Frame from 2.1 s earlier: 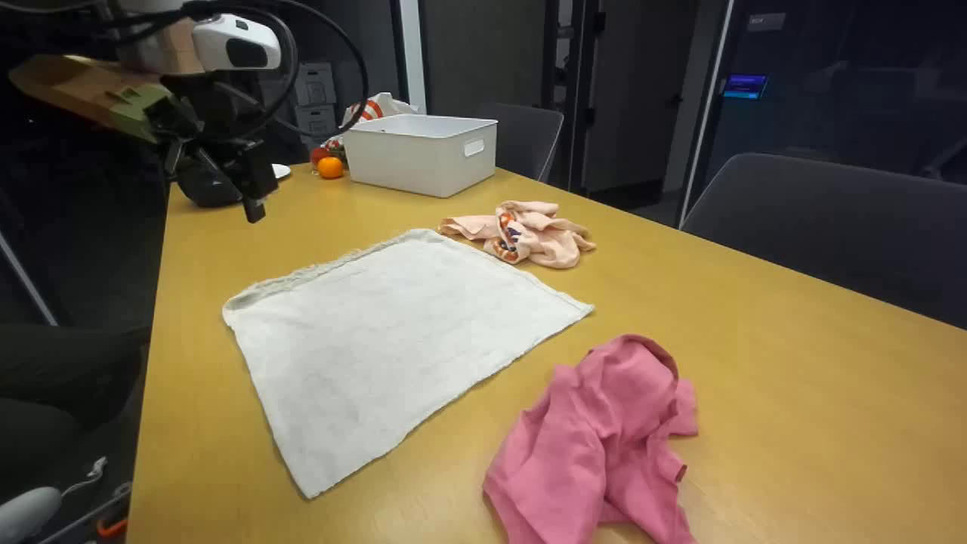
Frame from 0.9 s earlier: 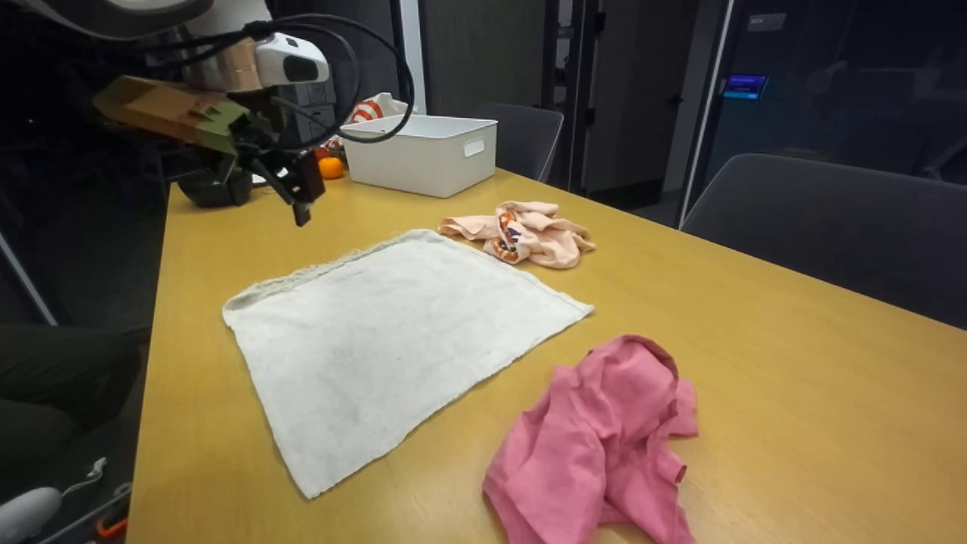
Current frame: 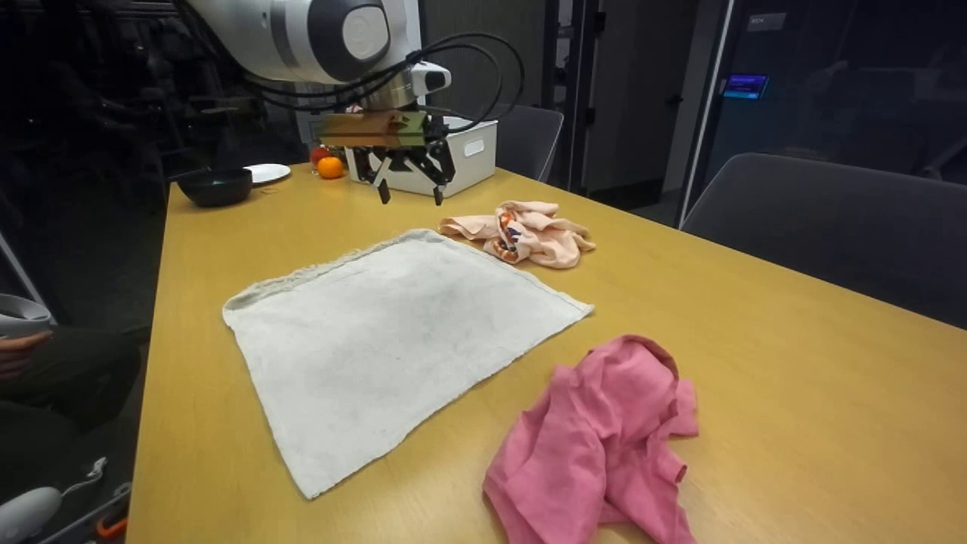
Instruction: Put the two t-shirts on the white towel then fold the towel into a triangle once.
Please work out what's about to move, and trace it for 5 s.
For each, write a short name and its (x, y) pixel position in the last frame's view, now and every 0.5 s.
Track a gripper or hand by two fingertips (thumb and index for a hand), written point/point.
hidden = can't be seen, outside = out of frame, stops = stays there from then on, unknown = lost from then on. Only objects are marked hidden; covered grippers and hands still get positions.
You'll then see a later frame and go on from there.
peach printed t-shirt: (523, 234) (523, 234) (523, 236) (523, 236) (523, 233) (513, 231) (499, 228) (494, 215) (473, 216) (410, 256) (390, 290)
white VR controller: (18, 326) (86, 358) (104, 387) (77, 391) (34, 373) hidden hidden hidden hidden hidden hidden
human hand: (15, 338)/(50, 334) (83, 367)/(124, 367) (97, 397)/(141, 402) (68, 402)/(112, 408) (26, 389)/(68, 388) outside outside outside outside outside outside
gripper: (439, 203)/(390, 202) (492, 213)/(447, 212) (534, 232)/(490, 231) (534, 239)/(501, 238) (523, 234)/(515, 233) (518, 220)/(512, 220) (497, 208)/(491, 207) (489, 192)/(483, 191) (473, 170)/(466, 170) (401, 227)/(393, 226) (378, 279)/(371, 278)

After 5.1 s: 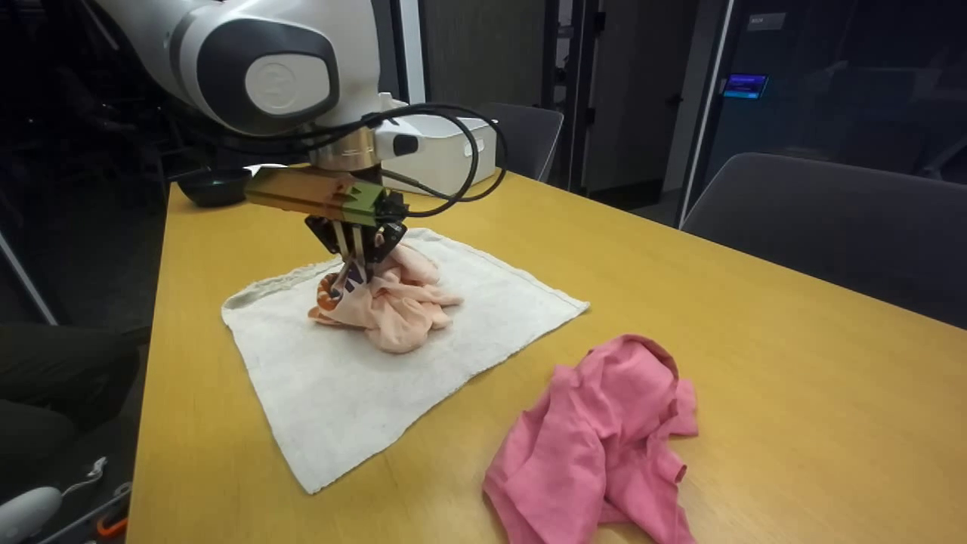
pink t-shirt: (595, 449) (595, 449) (595, 449) (595, 449) (595, 449) (595, 453) (595, 458) (589, 450) (588, 422) (606, 347) (574, 227)
gripper: (367, 279)/(359, 278) (366, 274)/(340, 266) (425, 263)/(368, 246) (514, 298)/(455, 272) (586, 352)/(520, 325) (608, 392)/(543, 369) (619, 434)/(564, 410) (590, 418)/(569, 407) (578, 383)/(575, 382) (613, 311)/(609, 311) (585, 170)/(581, 170)

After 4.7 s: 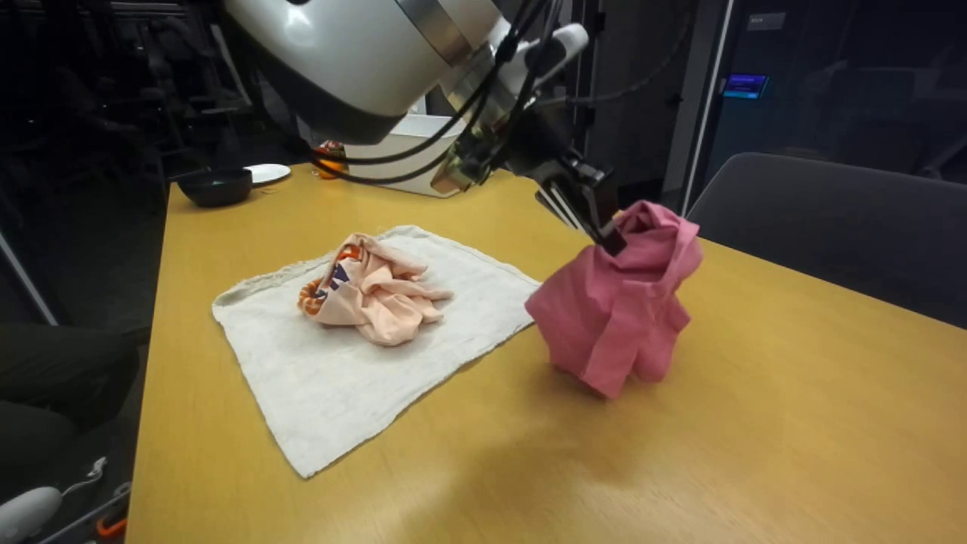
peach printed t-shirt: (375, 293) (375, 293) (375, 293) (371, 306) (370, 312) (366, 299) (370, 292) stops
pink t-shirt: (616, 299) (534, 174) (403, 178) (360, 248) (350, 287) (351, 273) (358, 264) stops
white towel: (372, 331) (372, 331) (372, 331) (372, 331) (371, 329) (368, 319) (370, 311) stops
gripper: (618, 249)/(614, 248) (531, 122)/(527, 123) (411, 130)/(408, 130) (338, 230)/(334, 229) (346, 278)/(342, 278) (343, 274)/(339, 274) (369, 263)/(349, 258) (412, 215)/(358, 207) (400, 183)/(337, 177) (389, 174)/(328, 175) (373, 177)/(317, 184)

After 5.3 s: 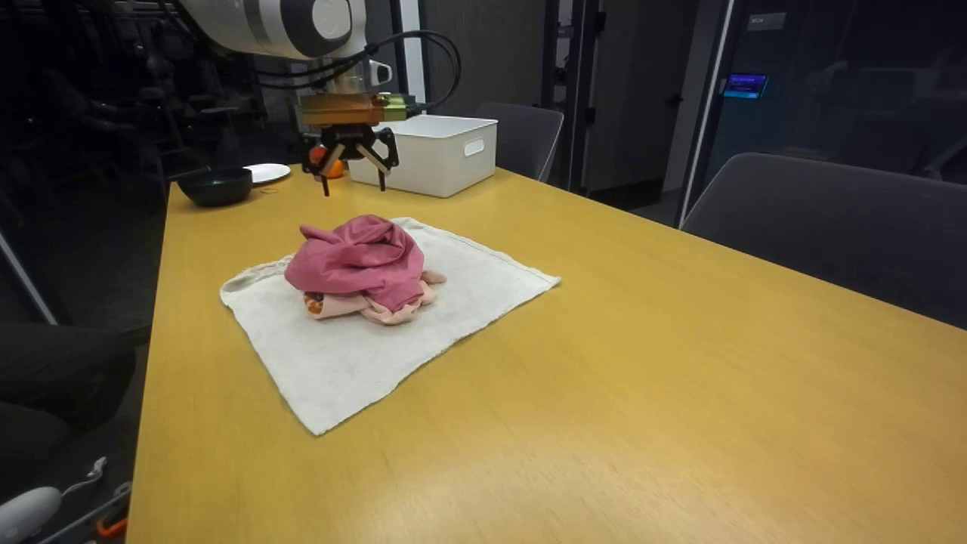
gripper: (382, 189)/(331, 194) (388, 201)/(343, 204) (395, 212)/(352, 211) (400, 228)/(357, 227) (418, 228)/(378, 231) (422, 230)/(382, 235) (421, 222)/(396, 227) (410, 215)/(385, 219) (411, 216)/(373, 222) (420, 229)/(382, 235) (413, 232)/(393, 236)

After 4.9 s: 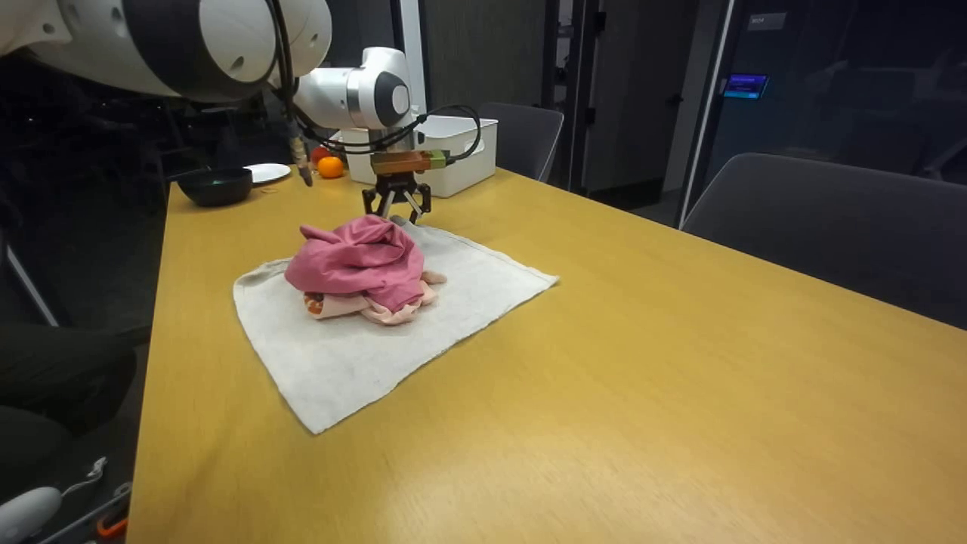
peach printed t-shirt: (370, 292) (371, 292) (373, 293) (375, 294) (377, 296) (368, 304) (357, 313) stops
pink t-shirt: (358, 263) (359, 263) (360, 263) (360, 263) (360, 263) (344, 277) (326, 294) (323, 300) stops
white towel: (372, 311) (377, 310) (382, 304) (387, 298) (392, 291) (381, 306) (367, 324) (363, 328) stops
gripper: (414, 232)/(392, 235) (417, 233)/(413, 234) (435, 206)/(431, 206) (431, 190)/(426, 189) (408, 167)/(403, 167) (339, 191)/(333, 189) (298, 242)/(292, 239) (280, 307)/(275, 303) (308, 335)/(296, 326) (338, 297)/(295, 272) (355, 222)/(298, 202)

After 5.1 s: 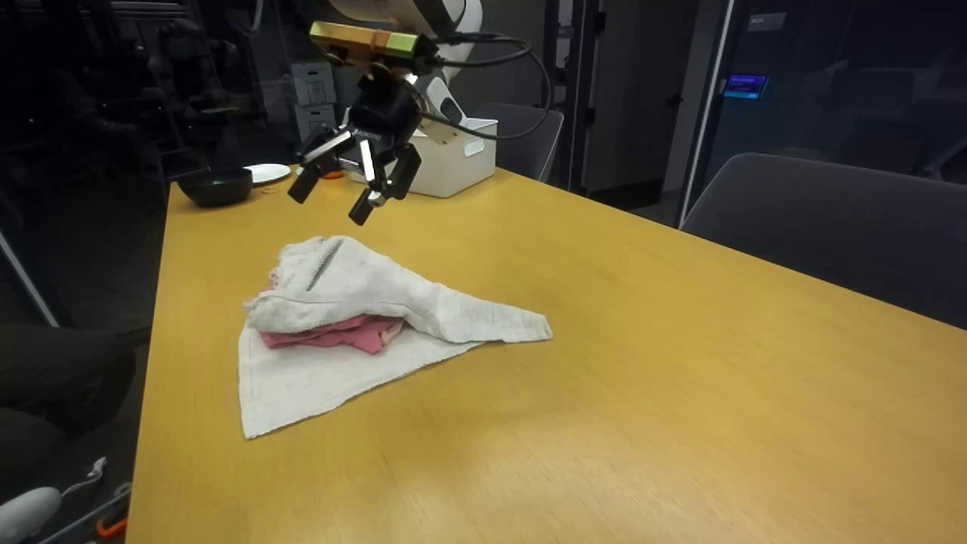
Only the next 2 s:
gripper: (355, 222)/(299, 202) (358, 230)/(304, 209) (385, 243)/(341, 220) (360, 258)/(327, 232) (322, 249)/(295, 220)

